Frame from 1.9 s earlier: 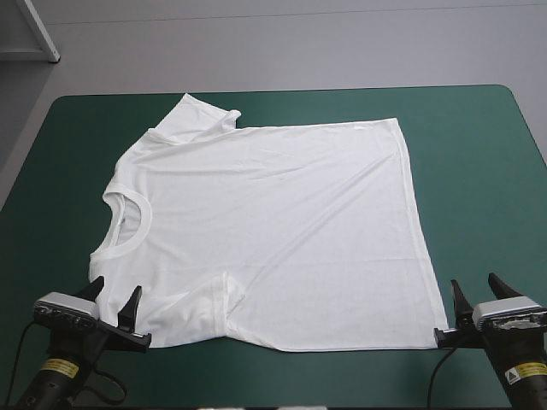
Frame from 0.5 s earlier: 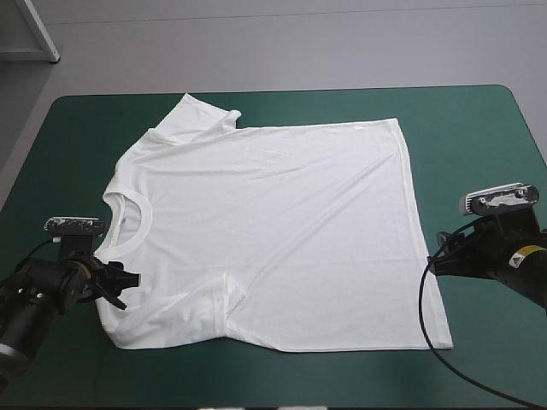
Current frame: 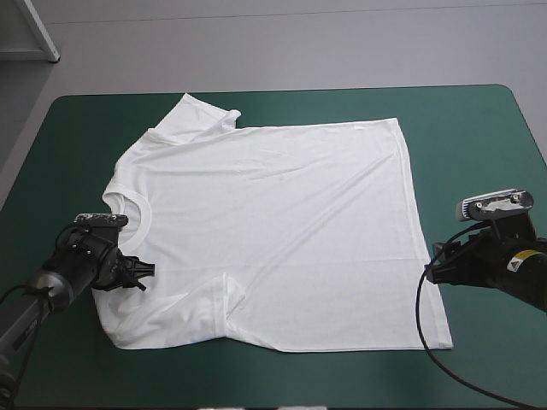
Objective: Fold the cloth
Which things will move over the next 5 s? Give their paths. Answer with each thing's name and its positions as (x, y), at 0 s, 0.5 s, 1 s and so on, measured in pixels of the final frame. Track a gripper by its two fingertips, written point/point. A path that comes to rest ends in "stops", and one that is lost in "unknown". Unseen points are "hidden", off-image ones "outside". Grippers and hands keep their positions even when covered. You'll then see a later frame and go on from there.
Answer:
white T-shirt: (270, 235) (270, 235) (264, 237) (231, 243) (205, 231) (181, 220) stops
left gripper: (109, 269)/(135, 269) (117, 269)/(121, 269) (109, 271)/(113, 271) (64, 262)/(68, 262) (45, 222)/(49, 222) (27, 183)/(31, 183) (20, 158)/(40, 159) (84, 155)/(110, 162) (180, 202)/(205, 216) (220, 279)/(244, 294) (251, 336)/(275, 353)
right gripper: (429, 274)/(438, 248) (430, 272)/(438, 244) (433, 270)/(442, 242) (434, 280)/(442, 254) (433, 286)/(441, 261) (431, 289)/(440, 266) (426, 273)/(433, 253) (421, 250)/(425, 230) (420, 230)/(419, 207) (421, 223)/(419, 199) (422, 219)/(418, 193)

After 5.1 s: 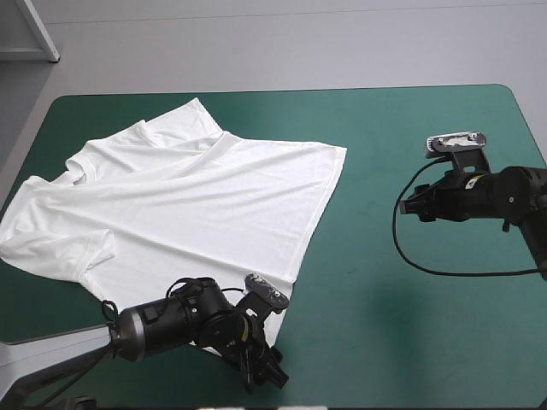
white T-shirt: (179, 220) (179, 220) (179, 220) (179, 220) (179, 220) (179, 220) (179, 220) (185, 202) (209, 152) (229, 122) (237, 129)
left gripper: (252, 337)/(277, 354) (250, 339)/(272, 354) (258, 343)/(262, 346) (261, 341)/(264, 343) (263, 338)/(267, 341) (266, 336)/(269, 339) (268, 334)/(271, 336) (255, 277)/(259, 279) (148, 111)/(153, 114) (4, 4)/(10, 7) outside
right gripper: (422, 219)/(418, 193) (419, 196)/(413, 171) (398, 151)/(393, 128) (369, 157)/(367, 137) (339, 163)/(341, 146) (322, 165)/(325, 154) (323, 161)/(325, 159) (331, 116)/(333, 113) (336, 79)/(337, 75) outside outside

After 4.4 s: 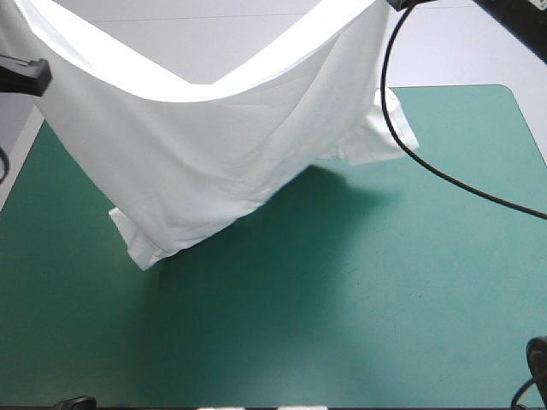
white T-shirt: (227, 120) (234, 127) (242, 134) (250, 137) (277, 46) (272, 79) (265, 134) (275, 177) (276, 216) (274, 246) (278, 251)
left gripper: (4, 4)/(10, 7) outside outside outside outside (137, 12)/(139, 15) (153, 83)/(156, 84) (152, 215)/(155, 218) (137, 282)/(140, 285) (127, 323)/(130, 326) (130, 288)/(156, 295)
right gripper: outside outside outside outside outside (361, 51)/(362, 48) (359, 86)/(359, 82) (392, 200)/(393, 197) (408, 286)/(409, 282) (416, 348)/(417, 343) (419, 354)/(411, 324)

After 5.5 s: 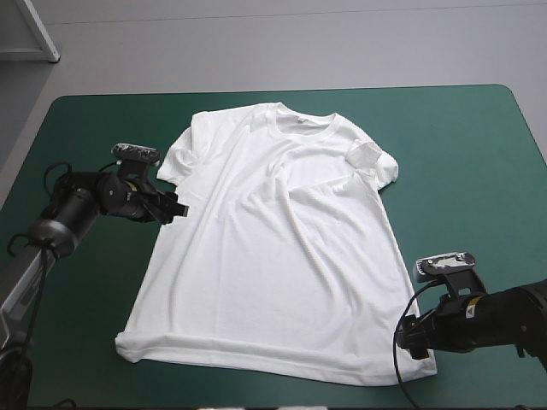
white T-shirt: (278, 251) (278, 251) (278, 251) (278, 251) (278, 251) (278, 248) (283, 224) (290, 198) (285, 206) stops
left gripper: (160, 202)/(177, 205) (171, 199)/(188, 202) (174, 199)/(183, 202) (176, 200)/(179, 201) (176, 200)/(179, 201) (174, 189)/(178, 190) (152, 130)/(156, 131) (130, 87)/(135, 92) (180, 150)/(191, 167) (192, 216)/(209, 233) (205, 281)/(226, 299)
right gripper: (415, 354)/(406, 324) (417, 352)/(408, 320) (397, 283)/(390, 257) (377, 223)/(372, 203) (363, 214)/(362, 200) (366, 193)/(366, 190) (374, 132)/(375, 129) (385, 84)/(384, 75) (390, 119)/(383, 91) (395, 146)/(389, 120) (400, 173)/(394, 149)

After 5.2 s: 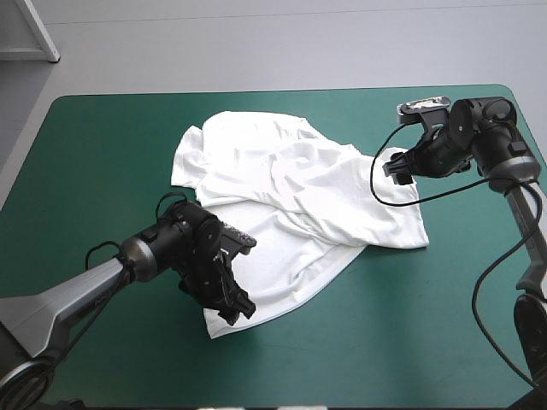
white T-shirt: (285, 206) (285, 206) (283, 205) (278, 204) (277, 200) (275, 169) (267, 152) (261, 153) (287, 172) (299, 183) (301, 189)
left gripper: (209, 306)/(232, 324) (210, 323)/(227, 331) (210, 318)/(214, 319) (187, 301)/(191, 303) (176, 277)/(180, 279) (127, 169)/(132, 170) outside outside (117, 87)/(122, 89) (156, 103)/(160, 105) (173, 110)/(195, 115)
right gripper: (402, 184)/(397, 161) (402, 188)/(396, 164) (396, 191)/(396, 171) (385, 211)/(405, 205) (385, 211)/(391, 209) (394, 115)/(395, 112) (435, 50)/(437, 46) (471, 8)/(473, 4) (408, 26)/(409, 23) (364, 72)/(365, 68) (381, 97)/(377, 81)

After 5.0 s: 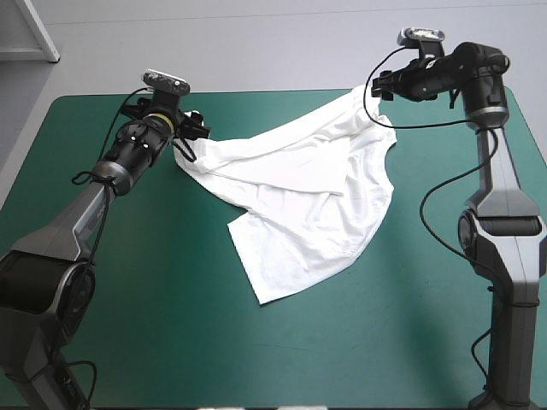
white T-shirt: (302, 190) (301, 190) (301, 190) (301, 190) (301, 190) (301, 189) (301, 189) (301, 189) (301, 189) (294, 162) (272, 131)
left gripper: (174, 110)/(197, 116) (146, 82)/(174, 87) (227, 169)/(247, 176) (244, 208)/(263, 217) (259, 245)/(277, 255) (273, 278)/(288, 287) (280, 279)/(284, 281) (283, 282)/(287, 284) (284, 283)/(288, 284) (276, 203)/(279, 206) (141, 76)/(146, 78)
right gripper: (383, 99)/(379, 81) (439, 107)/(436, 80) (443, 156)/(438, 129) (437, 156)/(432, 130) (431, 154)/(427, 128) (425, 150)/(421, 125) (411, 134)/(408, 113) (392, 130)/(392, 114) (382, 132)/(383, 127) (386, 78)/(387, 75) outside

